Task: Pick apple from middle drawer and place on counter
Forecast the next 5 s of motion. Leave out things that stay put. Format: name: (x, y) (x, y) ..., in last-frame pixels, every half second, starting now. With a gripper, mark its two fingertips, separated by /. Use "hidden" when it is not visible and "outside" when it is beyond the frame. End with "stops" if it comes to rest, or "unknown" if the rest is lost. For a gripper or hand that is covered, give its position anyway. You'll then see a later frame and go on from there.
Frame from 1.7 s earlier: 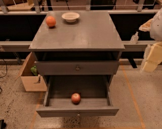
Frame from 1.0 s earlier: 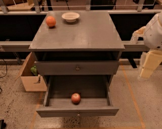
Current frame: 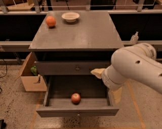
robot gripper: (91, 72)/(116, 103) (85, 74)/(111, 101) (79, 76)/(105, 99) (73, 78)/(98, 97) (65, 84)/(90, 99) (62, 90)/(86, 102) (61, 93)/(84, 104) (63, 94)/(84, 104) (65, 95)/(84, 104) (67, 96)/(81, 103) (69, 97)/(80, 103)

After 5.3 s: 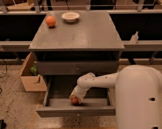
red apple: (75, 100) (81, 97) (86, 91) (86, 80) (88, 69) (92, 58) (95, 46) (92, 38) (87, 28) (82, 21) (79, 25)
robot gripper: (70, 98)/(80, 104) (75, 93)/(84, 102) (81, 84)/(87, 98) (81, 73)/(86, 88) (85, 61)/(88, 77) (89, 49)/(90, 65) (94, 37)/(93, 52) (89, 29)/(91, 43) (82, 20)/(87, 34) (76, 14)/(84, 27) (72, 20)/(81, 31)

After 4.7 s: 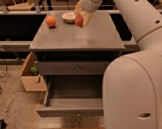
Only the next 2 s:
red apple: (82, 20) (78, 28) (75, 35) (75, 42) (73, 100)
robot gripper: (74, 14)/(83, 26) (71, 23)/(80, 33) (67, 23)/(83, 38) (67, 20)/(89, 40) (77, 16)/(97, 39)

